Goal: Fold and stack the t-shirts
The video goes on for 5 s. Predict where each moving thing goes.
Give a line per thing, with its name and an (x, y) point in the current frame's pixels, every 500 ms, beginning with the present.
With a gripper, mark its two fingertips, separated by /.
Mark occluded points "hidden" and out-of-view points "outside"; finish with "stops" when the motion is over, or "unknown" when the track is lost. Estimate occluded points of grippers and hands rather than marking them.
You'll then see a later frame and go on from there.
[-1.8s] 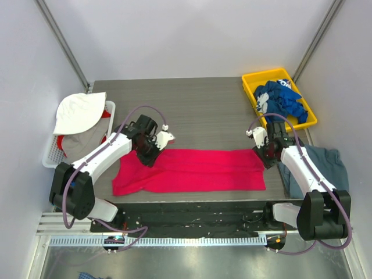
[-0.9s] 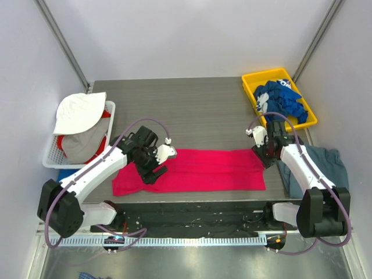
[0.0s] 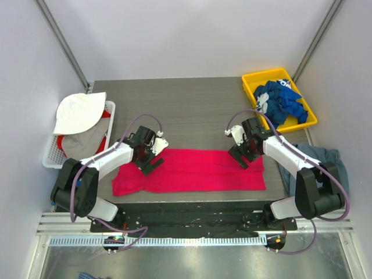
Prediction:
red t-shirt: (187, 171) (191, 164) (195, 157) (203, 142) (194, 139) (191, 141) stops
robot's left gripper: (137, 157)/(148, 172) (138, 155)/(149, 169) (147, 132)/(158, 145) (160, 103)/(172, 115) (164, 95)/(175, 107) (170, 90)/(180, 104) (177, 87)/(186, 102) (180, 89)/(189, 103) (178, 90)/(188, 104) (178, 90)/(188, 104) (180, 87)/(189, 101)
robot's right gripper: (242, 166)/(255, 154) (241, 171)/(252, 158) (240, 171)/(250, 157) (228, 166)/(235, 151) (210, 169)/(217, 154) (204, 185)/(208, 168) (195, 185)/(198, 167) (193, 178)/(196, 160) (198, 168)/(203, 151) (201, 171)/(207, 154) (200, 179)/(205, 161)

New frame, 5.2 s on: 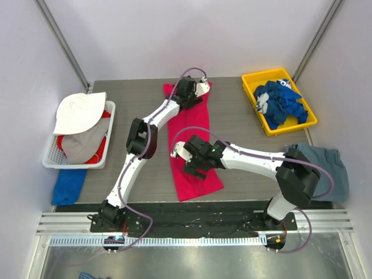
red t-shirt: (191, 142) (192, 136) (192, 132) stops
robot's left gripper: (180, 86)/(188, 101) (184, 81)/(190, 96) (188, 79)/(193, 93) (179, 80)/(187, 96) (158, 125)/(167, 142) (161, 158)/(168, 174) (167, 166)/(174, 180) (169, 172)/(176, 184) (174, 174)/(180, 185) (172, 174)/(179, 185) (172, 174)/(177, 183)
robot's right gripper: (199, 173)/(205, 156) (200, 155)/(209, 138) (202, 152)/(211, 136) (209, 151)/(220, 135) (220, 160)/(225, 152) (219, 177)/(225, 165) (216, 186)/(220, 173) (219, 189)/(222, 177) (218, 187)/(221, 176) (217, 188)/(220, 176) (215, 187)/(217, 177)

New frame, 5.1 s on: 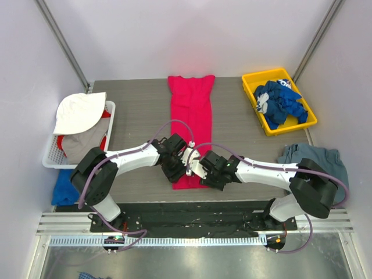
red t-shirt: (192, 132) (192, 131) (192, 129) (191, 124) (191, 118) (191, 113) stops
robot's left gripper: (173, 175)/(177, 182) (177, 178)/(177, 178) (178, 172)/(178, 172) (178, 162)/(178, 162) (177, 144)/(177, 144) (177, 128)/(177, 128) (173, 124)/(173, 124) (171, 119)/(175, 122) (164, 110)/(177, 118) (157, 101)/(173, 110) (157, 103)/(173, 113)
robot's right gripper: (215, 186)/(217, 178) (217, 181)/(217, 181) (217, 177)/(217, 177) (218, 168)/(218, 168) (215, 148)/(215, 148) (215, 131)/(215, 131) (212, 127)/(212, 127) (211, 123)/(211, 123) (208, 117)/(209, 115) (202, 112)/(207, 104) (201, 118)/(207, 109)

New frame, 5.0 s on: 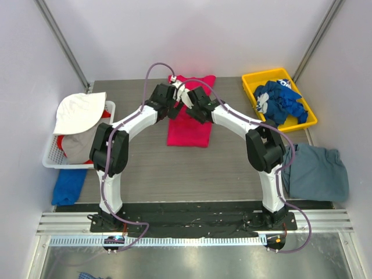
robot's left gripper: (158, 103)/(173, 113) (155, 102)/(171, 111) (139, 99)/(156, 107) (137, 99)/(154, 106) (137, 100)/(154, 107) (136, 101)/(153, 108) (136, 102)/(153, 109) stops
robot's right gripper: (202, 117)/(208, 108) (198, 117)/(204, 110) (192, 121)/(197, 113) (192, 124)/(197, 117) (191, 122)/(194, 117) (190, 123)/(194, 117) (187, 125)/(191, 119) (187, 124)/(191, 119) (188, 125)/(191, 120) (191, 120)/(191, 120) (187, 108)/(187, 108)

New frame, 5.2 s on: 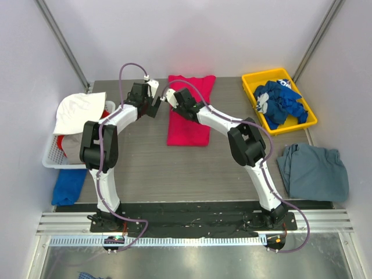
red t-shirt: (190, 111) (190, 111) (190, 111) (190, 111) (190, 111) (190, 111) (191, 114) (191, 137) (191, 155) (192, 149) (192, 148)
robot's right gripper: (186, 113)/(189, 108) (191, 120)/(197, 112) (187, 135)/(194, 124) (193, 149)/(199, 138) (194, 149)/(199, 138) (195, 143)/(200, 133) (194, 143)/(194, 143) (193, 174)/(193, 174) (193, 177)/(193, 177) (196, 149)/(196, 149) (198, 141)/(198, 141)

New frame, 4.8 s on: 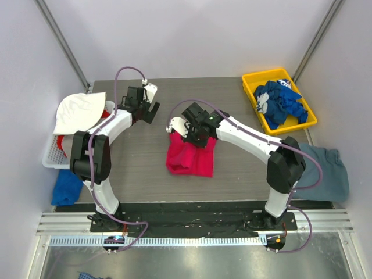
robot's left gripper: (133, 108)/(150, 116) (133, 110)/(150, 119) (133, 112)/(149, 120) (133, 113)/(149, 122) (132, 113)/(149, 122) (132, 113)/(149, 122) (133, 114)/(150, 123) stops
robot's right gripper: (197, 145)/(197, 145) (197, 138)/(198, 138) (199, 131)/(201, 127) (203, 127)/(204, 125) (207, 122)/(209, 119) (203, 121)/(207, 116) (204, 125)/(208, 120) (207, 126)/(211, 123) (208, 130)/(211, 127) stops

